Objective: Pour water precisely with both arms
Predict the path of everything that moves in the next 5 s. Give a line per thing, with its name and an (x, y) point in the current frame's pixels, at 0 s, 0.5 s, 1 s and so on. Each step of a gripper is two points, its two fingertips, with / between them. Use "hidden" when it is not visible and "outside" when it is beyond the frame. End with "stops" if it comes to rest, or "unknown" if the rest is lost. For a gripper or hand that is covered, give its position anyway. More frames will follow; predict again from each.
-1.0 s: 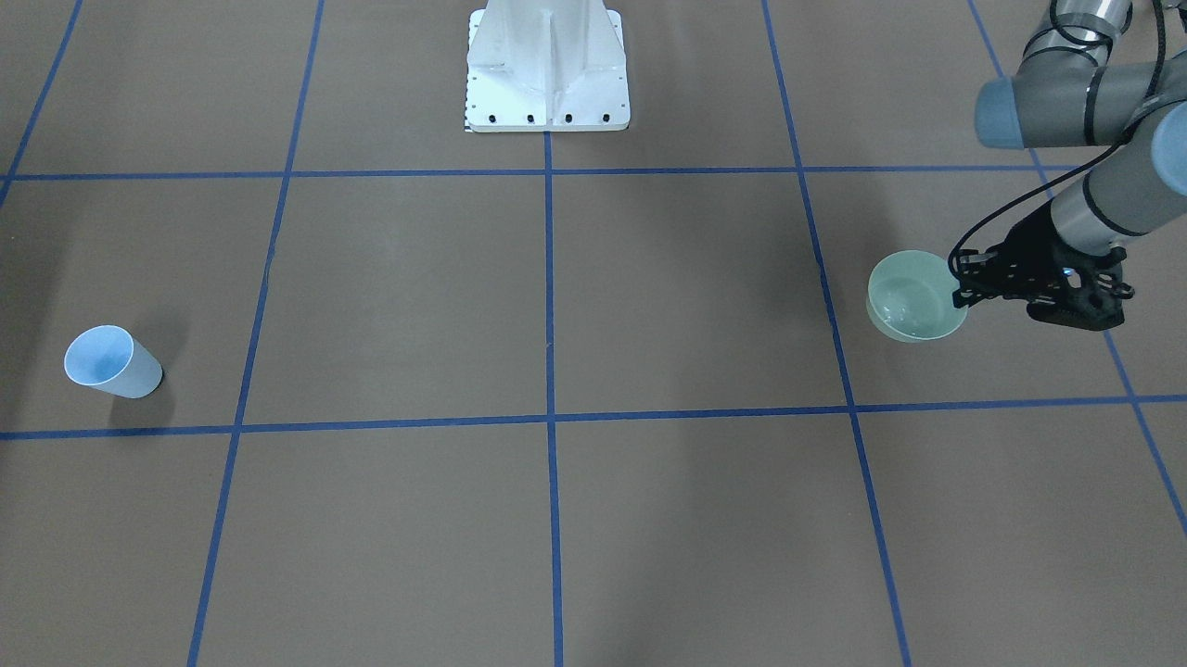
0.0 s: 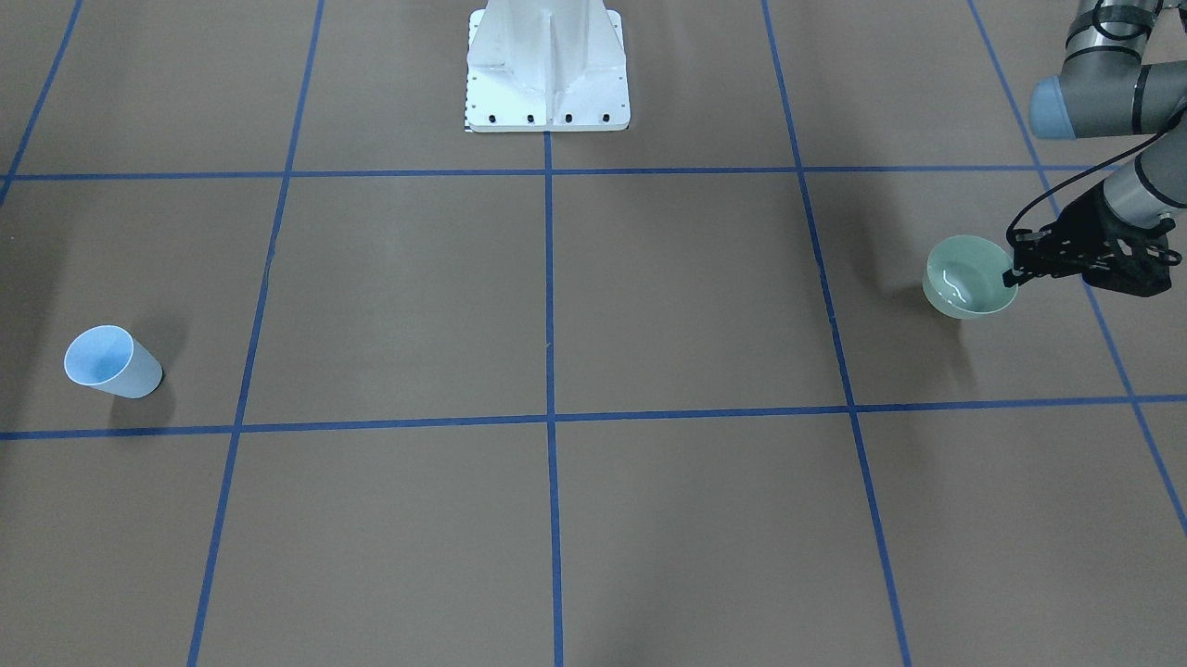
robot's left gripper: (1006, 283)/(1005, 282) (1007, 293)/(1001, 292) (1056, 301)/(1009, 291) (1172, 299)/(1105, 284) outside outside outside outside outside outside outside

